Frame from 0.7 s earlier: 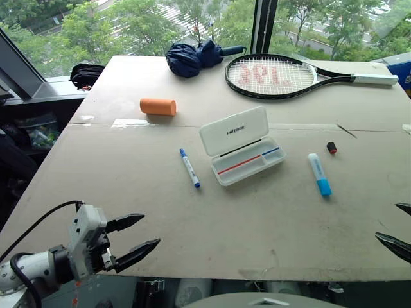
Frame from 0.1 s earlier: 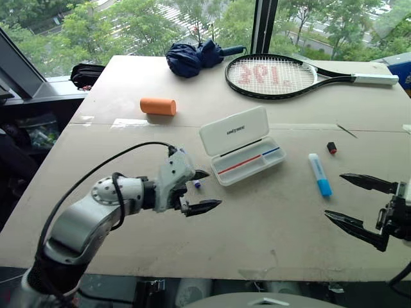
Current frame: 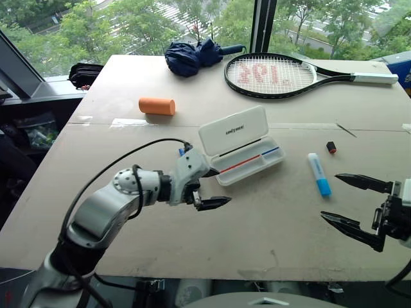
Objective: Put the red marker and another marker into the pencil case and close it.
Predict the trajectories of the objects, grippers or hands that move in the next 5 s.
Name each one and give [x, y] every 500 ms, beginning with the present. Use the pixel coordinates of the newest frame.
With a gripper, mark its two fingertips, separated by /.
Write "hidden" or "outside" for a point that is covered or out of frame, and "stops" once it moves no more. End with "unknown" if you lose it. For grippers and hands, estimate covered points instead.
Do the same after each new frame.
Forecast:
white plastic pencil case: [242, 147] [250, 149] [258, 151] [263, 153] [264, 153] [265, 154] [264, 153] [263, 153] stops
thin white marker with blue cap: [189, 168] [189, 168] [189, 168] [187, 169] [187, 169] [187, 169] [227, 156] [258, 157] [255, 160] stops
light blue highlighter: [319, 175] [319, 175] [319, 175] [318, 175] [320, 176] [322, 177] [321, 176] [319, 175] [319, 175] [320, 174] [302, 164]
left gripper: [220, 172]/[232, 199] [230, 173]/[237, 195] [240, 174]/[243, 192] [236, 170]/[239, 187] [210, 166]/[215, 175] [184, 163]/[191, 163] [231, 151]/[233, 155] [266, 148]/[266, 161] [251, 148]/[250, 173] [226, 165]/[228, 194] [217, 179]/[221, 209]
right gripper: [334, 175]/[320, 213] [339, 183]/[322, 220] [344, 191]/[324, 227] [345, 195]/[323, 230] [338, 191]/[319, 227] [331, 187]/[315, 223] [341, 195]/[320, 229] [355, 202]/[327, 232] [345, 200]/[324, 218] [327, 189]/[319, 192] [312, 168]/[302, 175]

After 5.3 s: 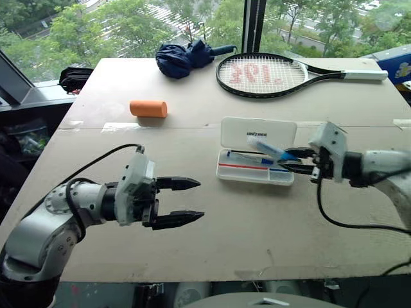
white plastic pencil case: [257, 151] [263, 152] [263, 152] [263, 152] [263, 152] [260, 152] [261, 152] [265, 155] [263, 155] [263, 169] [263, 172]
light blue highlighter: [274, 151] [248, 171] [248, 171] [248, 173] [250, 173] [248, 173] [248, 173] [249, 175] [247, 175] [248, 175] hidden
small black and red marker piece: hidden hidden hidden [329, 147] [330, 147] [292, 166] [284, 175] [286, 185] [284, 185] [286, 185] hidden
left gripper: [201, 184]/[205, 213] [191, 190]/[196, 221] [195, 188]/[201, 219] [202, 185]/[207, 217] [209, 183]/[214, 216] [211, 184]/[216, 217] [210, 185]/[215, 220] [207, 187]/[213, 221] [205, 185]/[213, 219] [204, 189]/[213, 223] [194, 195]/[204, 225]
right gripper: [284, 151]/[278, 164] [255, 166]/[253, 178] [272, 160]/[269, 171] [315, 146]/[307, 152] [327, 142]/[321, 147] [288, 162]/[288, 171] [280, 170]/[280, 180] [284, 162]/[283, 182] [315, 123]/[313, 126] [275, 158]/[274, 162] [293, 179]/[288, 193]

